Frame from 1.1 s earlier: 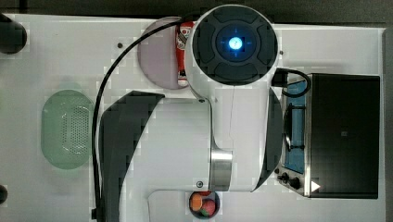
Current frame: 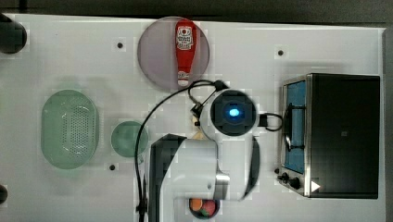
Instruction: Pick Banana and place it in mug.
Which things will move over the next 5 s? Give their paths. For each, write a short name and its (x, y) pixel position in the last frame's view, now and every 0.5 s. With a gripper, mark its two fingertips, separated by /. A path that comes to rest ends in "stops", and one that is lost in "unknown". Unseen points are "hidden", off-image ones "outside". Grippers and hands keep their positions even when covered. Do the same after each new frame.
peeled yellow banana: (203, 129) hidden hidden hidden hidden hidden hidden (131, 155) (125, 146) hidden hidden
gripper: (226, 139)/(203, 118) (220, 143)/(195, 136) (221, 141)/(197, 138) (211, 136)/(197, 134) (211, 136)/(200, 135) (205, 118)/(191, 117) (175, 137)/(158, 134) (126, 154)/(112, 149) (120, 146)/(106, 140) (139, 156)/(115, 143) (143, 144)/(117, 129)

